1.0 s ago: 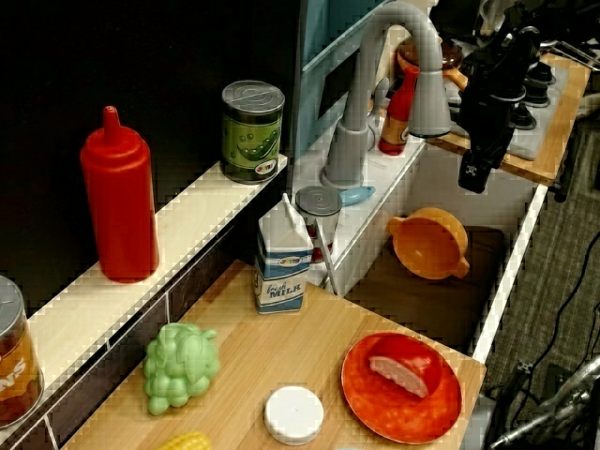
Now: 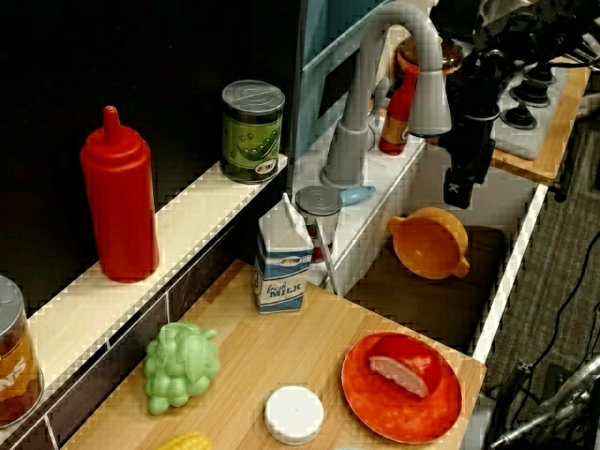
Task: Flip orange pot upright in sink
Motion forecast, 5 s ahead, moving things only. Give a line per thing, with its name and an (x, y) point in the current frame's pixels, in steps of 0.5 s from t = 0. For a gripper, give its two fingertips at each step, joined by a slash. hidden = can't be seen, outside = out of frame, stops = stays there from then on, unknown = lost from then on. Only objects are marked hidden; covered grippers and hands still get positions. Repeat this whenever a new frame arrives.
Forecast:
black robot gripper: (457, 206)/(462, 200) (448, 221)/(455, 214) (443, 233)/(452, 223) (443, 240)/(457, 223) (442, 243)/(457, 227) (442, 245)/(456, 232) (444, 249)/(456, 238) (448, 256)/(458, 247) (453, 260)/(461, 252) (460, 260)/(467, 252) (467, 260)/(473, 251)

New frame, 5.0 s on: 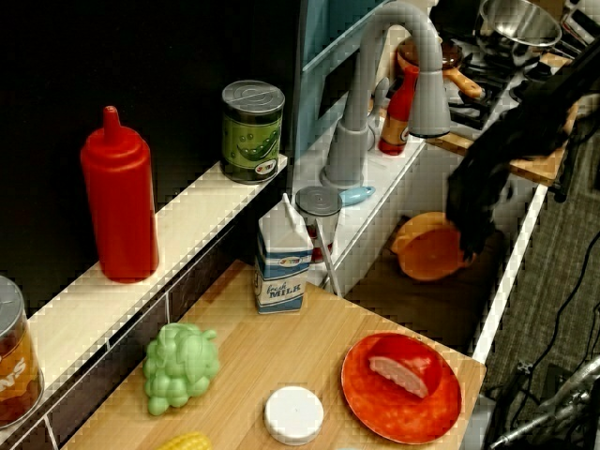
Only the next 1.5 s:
black robot gripper: (467, 260)/(473, 251) (473, 247)/(480, 235) (478, 234)/(486, 218) (483, 223)/(491, 204)

